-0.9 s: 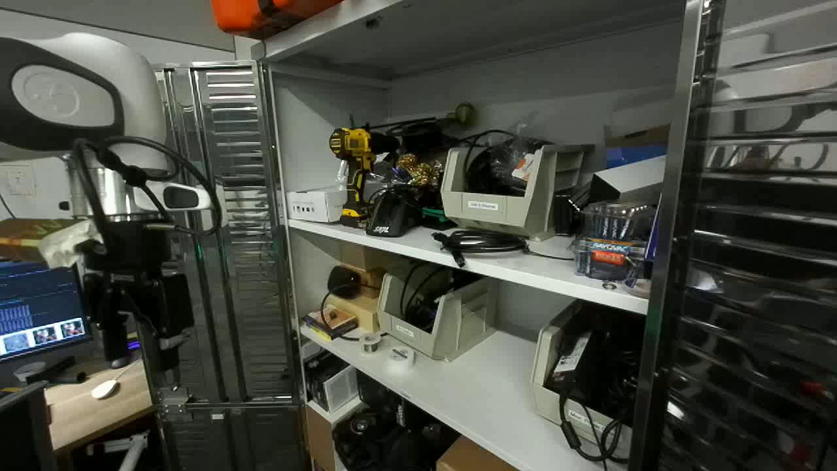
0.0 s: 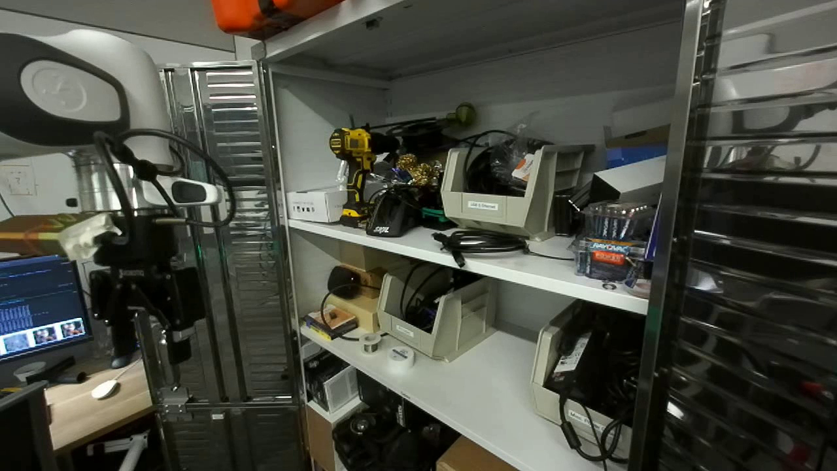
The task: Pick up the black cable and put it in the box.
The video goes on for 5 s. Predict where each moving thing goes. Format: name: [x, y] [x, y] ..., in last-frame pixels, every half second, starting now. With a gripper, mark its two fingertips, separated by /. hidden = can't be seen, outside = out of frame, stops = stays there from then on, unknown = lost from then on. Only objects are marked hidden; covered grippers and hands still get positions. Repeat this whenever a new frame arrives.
coiled black cable: [483, 245] [483, 245] [483, 245] [483, 245] [483, 245] [483, 245] [483, 245] [474, 243] [418, 233] [417, 217] [437, 191]
gripper: [183, 358]/[132, 353] [294, 307]/[232, 322] [370, 282]/[313, 300] [418, 233]/[368, 254] [458, 239]/[413, 258] [466, 232]/[429, 249] [457, 247]/[443, 253] [453, 247]/[447, 250] [387, 238]/[380, 241] [350, 221]/[344, 225] [404, 196]/[399, 199]

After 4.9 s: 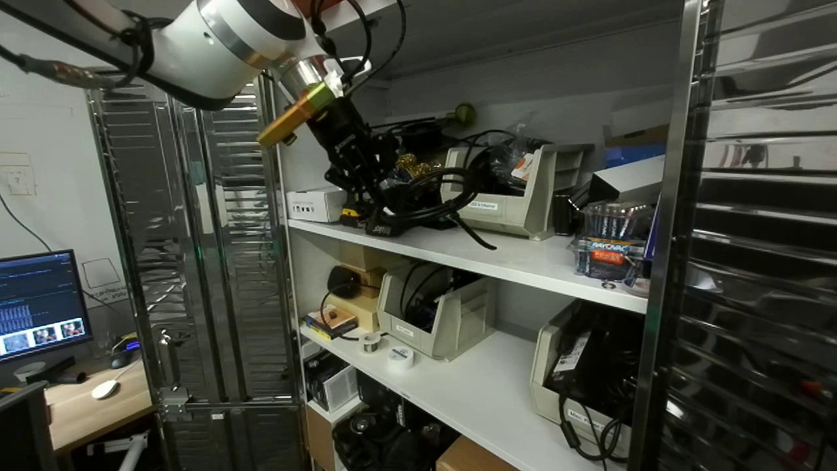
coiled black cable: [428, 200] [463, 166] [497, 136] [511, 127] [524, 118] [518, 123] [506, 144] [503, 162] stops
gripper: [392, 204]/[386, 207] [425, 167]/[421, 170] [464, 139]/[460, 142] [481, 136]/[478, 137] [501, 121]/[498, 122] [499, 110]/[496, 110] [486, 141]/[484, 140] [479, 131]/[467, 125] [449, 150]/[431, 141] [399, 179]/[384, 173] [356, 197]/[342, 194]

